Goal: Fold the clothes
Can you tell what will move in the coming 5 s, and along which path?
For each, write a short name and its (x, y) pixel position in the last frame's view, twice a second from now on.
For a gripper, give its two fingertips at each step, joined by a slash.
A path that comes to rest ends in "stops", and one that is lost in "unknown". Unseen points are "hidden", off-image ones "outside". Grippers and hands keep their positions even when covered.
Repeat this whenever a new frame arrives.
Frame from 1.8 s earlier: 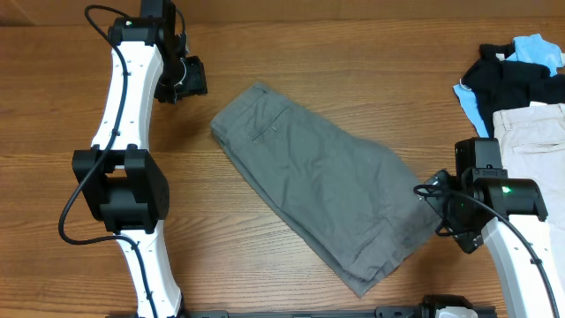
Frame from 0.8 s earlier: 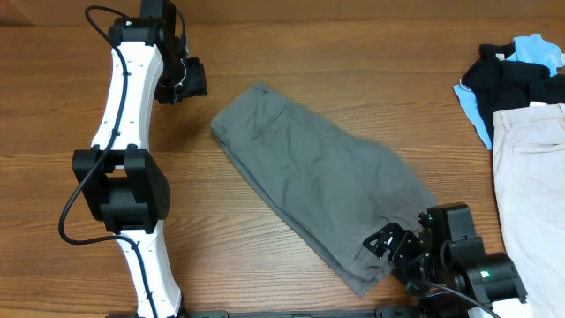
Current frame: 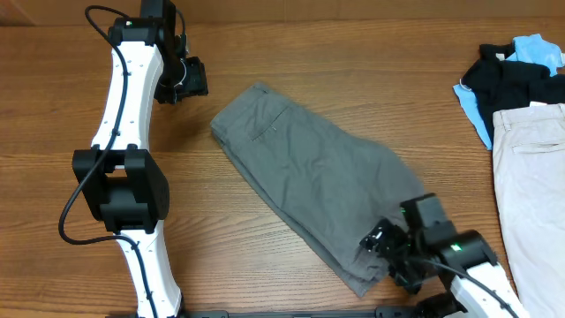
gray shorts: (325, 185) (325, 185) (325, 185) (334, 193) (338, 196) (342, 199) (343, 200) (343, 201) (343, 201) (306, 192) (270, 182)
robot's left gripper: (181, 98)/(205, 92) (181, 98)/(205, 92) (181, 99)/(205, 93) (181, 99)/(205, 93) (181, 99)/(205, 93) (200, 96)/(211, 93) (254, 112)/(254, 112) (266, 145)/(266, 145) (255, 146)/(259, 146) (219, 142)/(220, 142) (161, 149)/(161, 149)
robot's right gripper: (360, 246)/(391, 274) (337, 255)/(372, 281) (354, 259)/(365, 268) (376, 260)/(376, 260) (384, 276)/(404, 288) (342, 248)/(382, 272) (383, 192)/(400, 207) (388, 189)/(411, 208) (387, 191)/(411, 209) (387, 191)/(411, 209) (382, 178)/(387, 182)

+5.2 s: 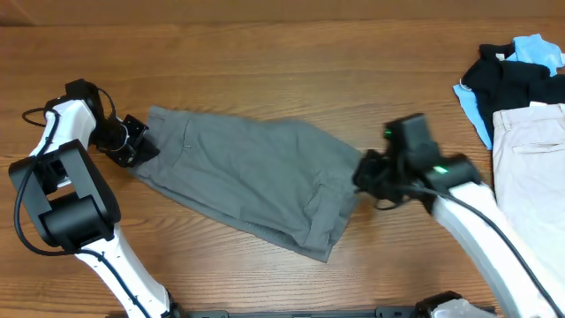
robot's left gripper: (158, 152)/(158, 152) (158, 152)/(158, 152) (159, 162)/(160, 161) (161, 168)/(161, 168) (166, 141)/(168, 139) (222, 159)/(225, 159) (221, 183)/(221, 183) (202, 189)/(203, 189) (181, 167)/(190, 164) (117, 166)/(152, 146) (128, 160)/(158, 142)
robot's right gripper: (350, 180)/(352, 181) (331, 208)/(332, 208) (353, 198)/(353, 199) (381, 168)/(381, 168) (354, 154)/(354, 154) (305, 217)/(306, 217) (326, 228)/(328, 229) (358, 210)/(360, 212) (381, 170)/(387, 176) (356, 161)/(398, 177) (307, 177)/(351, 179)

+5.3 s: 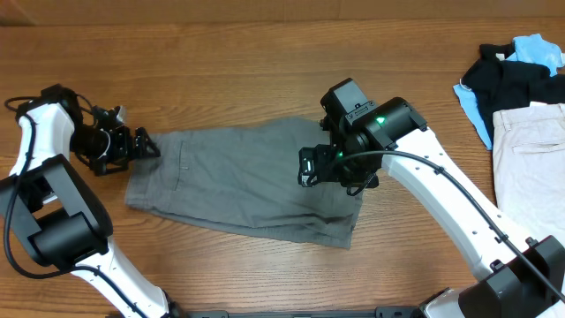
gray shorts: (257, 181) (257, 181) (259, 181) (241, 172) (208, 158) (197, 149) (215, 150) (219, 152) stops
robot's left gripper: (129, 167)/(159, 154) (124, 175)/(153, 161) (145, 181)/(165, 169) (160, 178)/(160, 177) (112, 142)/(112, 142) (107, 116)/(107, 116) (186, 110)/(190, 110) (223, 131)/(224, 131) (225, 129)/(251, 129) (225, 126)/(250, 125) (184, 129)/(184, 129)
robot's right gripper: (300, 183)/(343, 183) (290, 187)/(334, 185) (291, 189)/(334, 187) (293, 195)/(337, 193) (287, 196)/(330, 192) (313, 157)/(354, 162) (328, 153)/(369, 161) (329, 155)/(369, 162) (329, 155)/(369, 162) (326, 150)/(365, 157) (271, 140)/(278, 140)

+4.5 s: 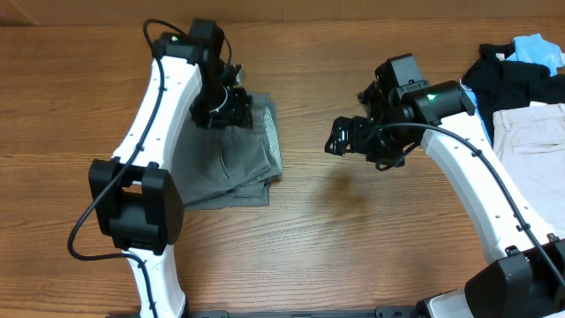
robot's left gripper: (225, 126)/(250, 125) (184, 129)/(184, 129) (191, 158)/(192, 158) (195, 180)/(199, 178) (182, 181)/(182, 181) (180, 153)/(184, 152) (189, 134)/(196, 131) (191, 143)/(196, 141) (140, 125)/(180, 109) (149, 160)/(187, 145) (157, 173)/(186, 154)
robot's right gripper: (326, 150)/(365, 157) (271, 140)/(278, 140) (238, 125)/(244, 125) (253, 131)/(259, 132) (291, 106)/(294, 108) (261, 128)/(266, 129) (248, 186)/(252, 186) (268, 189)/(269, 189) (267, 172)/(303, 175) (273, 181)/(312, 184) (274, 177)/(313, 179)

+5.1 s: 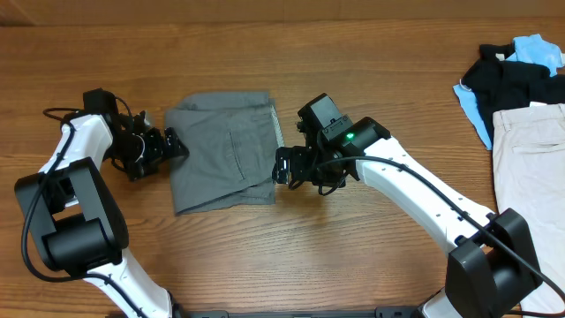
gray shorts: (223, 150) (231, 147) (225, 132) (196, 99) (109, 95) (89, 81) (92, 68) (96, 69) stops
robot's left gripper: (160, 169)/(190, 151) (185, 167)/(197, 160) (196, 144)/(196, 144) (167, 125)/(167, 125) (100, 135)/(99, 135) (97, 119)/(96, 118) (99, 109)/(97, 97) (109, 114)/(102, 79) (100, 145)/(94, 108) (100, 129)/(103, 89) (154, 117)/(183, 99)
robot's right gripper: (274, 177)/(313, 179) (274, 177)/(314, 179) (275, 178)/(315, 180) (282, 183)/(322, 185) (284, 184)/(325, 186) (282, 189)/(323, 190) (284, 191)/(325, 191) (286, 195)/(328, 195) (288, 197)/(330, 198) (289, 178)/(333, 181) (378, 194)/(427, 203)

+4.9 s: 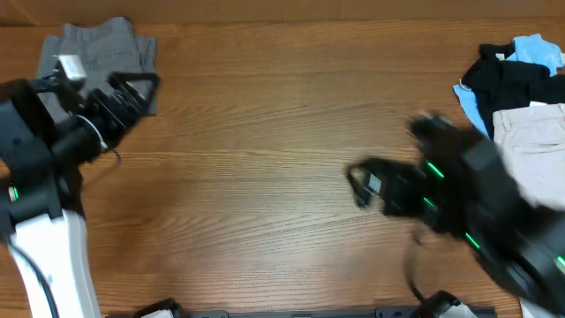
robot's left gripper: (138, 107)/(161, 82) (181, 164)/(218, 155) (174, 162)/(213, 147) (178, 158)/(215, 140) (180, 158)/(215, 137) (170, 162)/(208, 139) stops
robot's right gripper: (352, 176)/(401, 182) (453, 249)/(494, 264) (457, 247)/(499, 265) (457, 247)/(499, 265) (460, 245)/(502, 265) (502, 258)/(533, 292) (514, 271)/(541, 305) (523, 247)/(545, 280) (447, 183)/(484, 193) (417, 171)/(455, 175) (406, 179)/(449, 178)

